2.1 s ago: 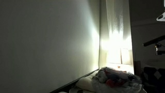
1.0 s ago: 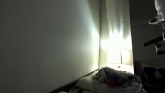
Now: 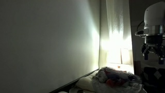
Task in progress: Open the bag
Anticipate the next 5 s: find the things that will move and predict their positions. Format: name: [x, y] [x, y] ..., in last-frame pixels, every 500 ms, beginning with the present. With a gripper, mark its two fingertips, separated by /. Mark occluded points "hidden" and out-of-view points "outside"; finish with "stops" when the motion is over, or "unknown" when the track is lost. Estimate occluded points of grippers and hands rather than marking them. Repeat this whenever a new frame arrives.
gripper: [146, 60]/[160, 64] [147, 61]/[161, 65] [150, 69]/[164, 74] [139, 73]/[155, 81] [132, 75]/[147, 83] [132, 75]/[147, 84] [137, 82]/[155, 91] [137, 84]/[157, 92] [128, 76]/[148, 85] [117, 57]/[132, 64] [115, 55]/[127, 62]

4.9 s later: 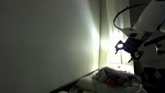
gripper: [116, 54]/[128, 62] [116, 59]/[127, 67] [119, 71]/[131, 81] [117, 77]/[129, 86] [117, 79]/[124, 84] [119, 81]/[122, 83] [119, 82]/[127, 86] [118, 79]/[133, 88] [120, 82]/[139, 92] [123, 81]/[138, 89] [127, 84]/[132, 86]

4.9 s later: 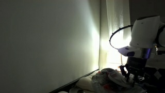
clear plastic bag of clothes: [117, 82] [117, 81] [118, 80] [118, 78] [119, 77] [120, 77] [120, 80] [120, 80] [120, 80] [120, 80] [118, 81]
gripper: [127, 83]/[133, 86] [129, 84]/[129, 85] [122, 69]/[122, 70] [119, 53]/[119, 53] [119, 45]/[119, 45] [119, 48]/[119, 48] [116, 64]/[117, 65] [121, 83]/[134, 89] [125, 88]/[141, 92] [126, 87]/[131, 88] [125, 83]/[125, 83]

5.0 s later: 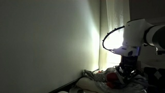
gripper: [125, 83]/[125, 83] [116, 60]/[116, 60] [117, 52]/[117, 52] [119, 51]/[120, 52] [115, 52]/[121, 56] [112, 67]/[125, 74] [111, 70]/[125, 76] [118, 83]/[135, 90] [120, 86]/outside [115, 79]/[133, 87] [111, 64]/[125, 71]

